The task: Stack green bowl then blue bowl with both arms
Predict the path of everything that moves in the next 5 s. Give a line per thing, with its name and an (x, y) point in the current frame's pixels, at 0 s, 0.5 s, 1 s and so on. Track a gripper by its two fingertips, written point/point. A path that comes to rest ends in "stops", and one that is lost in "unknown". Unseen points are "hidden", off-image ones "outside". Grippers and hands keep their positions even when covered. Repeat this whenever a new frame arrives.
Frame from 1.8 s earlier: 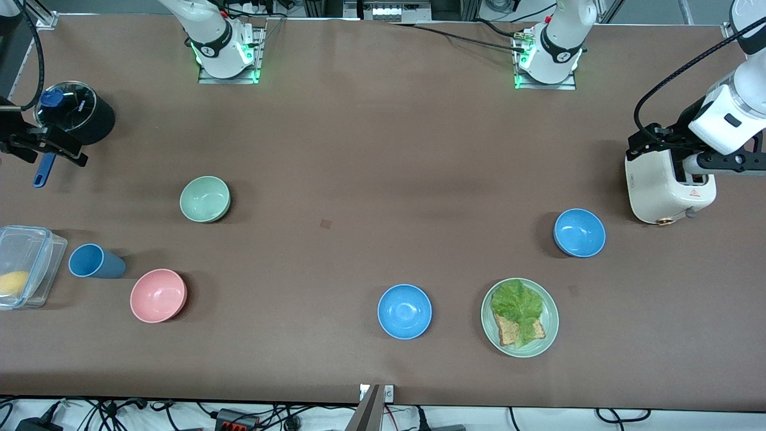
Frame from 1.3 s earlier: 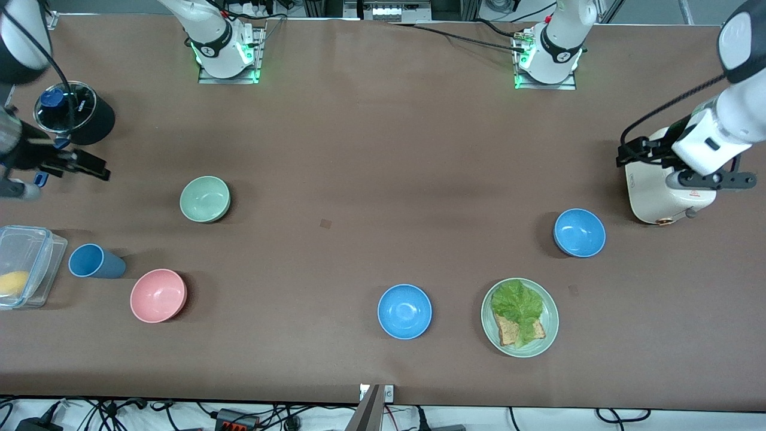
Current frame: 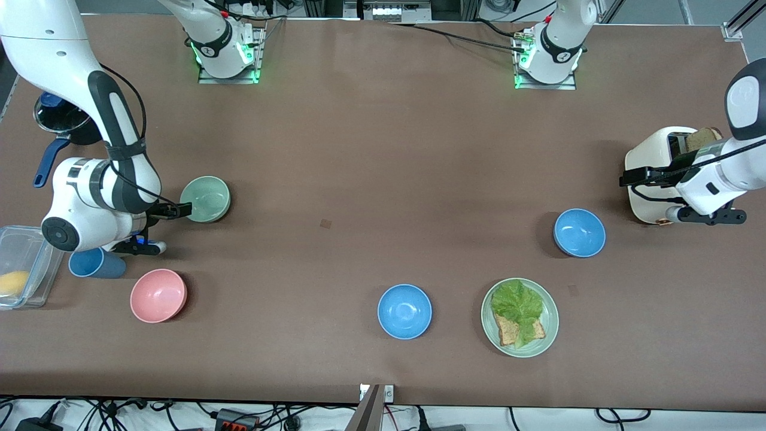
green bowl: (205, 199) (207, 199) (215, 201) (259, 203) (335, 192) (372, 182) stops
blue bowl: (579, 232) (579, 232) (579, 232) (579, 232) (579, 232) (579, 232) (579, 232) (577, 235) (575, 238) (576, 235) (537, 228)
robot's left gripper: (621, 182)/(659, 184) (623, 182)/(661, 184) (613, 200)/(649, 201) (600, 219)/(633, 220) (587, 232)/(618, 234) (586, 238)/(611, 240) (589, 239)/(604, 240) (593, 239)/(599, 240) (596, 240)/(598, 240) (600, 237)/(602, 237) (577, 228)/(579, 228)
robot's right gripper: (158, 203)/(188, 205) (171, 198)/(188, 199) (190, 198)/(192, 198) (234, 205)/(235, 205) (319, 193)/(320, 193) (351, 181)/(352, 181) (350, 181)/(352, 181) (343, 184)/(359, 184) (306, 192)/(343, 191) (241, 210)/(281, 216) (147, 217)/(189, 226)

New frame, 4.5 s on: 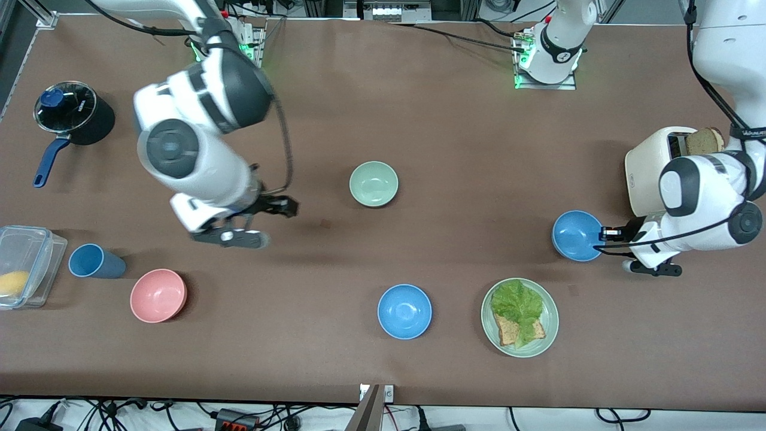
blue bowl: (578, 236) (540, 228) (492, 219) (435, 211) (394, 203) (380, 189) (379, 179) (376, 174) (379, 179) stops
robot's left gripper: (600, 237)/(602, 237) (580, 229)/(582, 229) (514, 211)/(516, 211) (446, 197)/(447, 196) (410, 186)/(412, 185) (395, 172)/(396, 171) (394, 162)/(395, 161) (390, 156)/(391, 155) (391, 162)/(392, 161) stops
robot's right gripper: (246, 209)/(286, 214) (155, 217)/(197, 226) (61, 205)/(107, 212) (18, 191)/(68, 196) (29, 167)/(78, 172) (48, 161)/(94, 165) (42, 159)/(89, 163) stops

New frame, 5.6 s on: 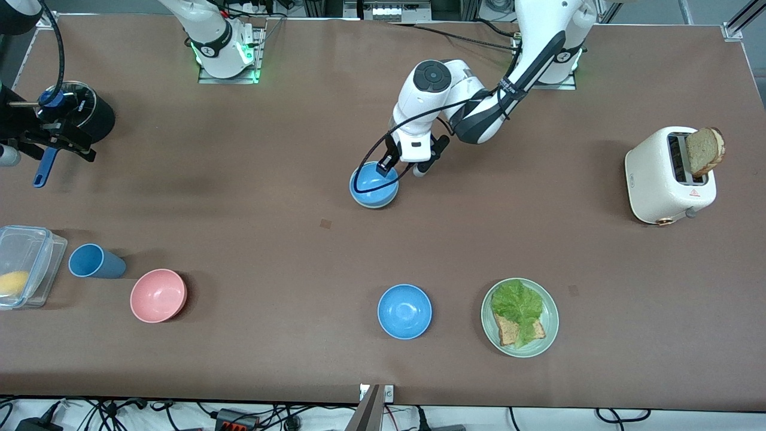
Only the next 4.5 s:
robot's left gripper: (382, 173)/(392, 162) (385, 183)/(397, 167) (414, 204)/(429, 186) (459, 213)/(480, 196) (509, 214)/(534, 204) (593, 193)/(624, 192) (628, 176)/(673, 175) (632, 173)/(677, 171) (626, 170)/(672, 170) (626, 170)/(671, 170)

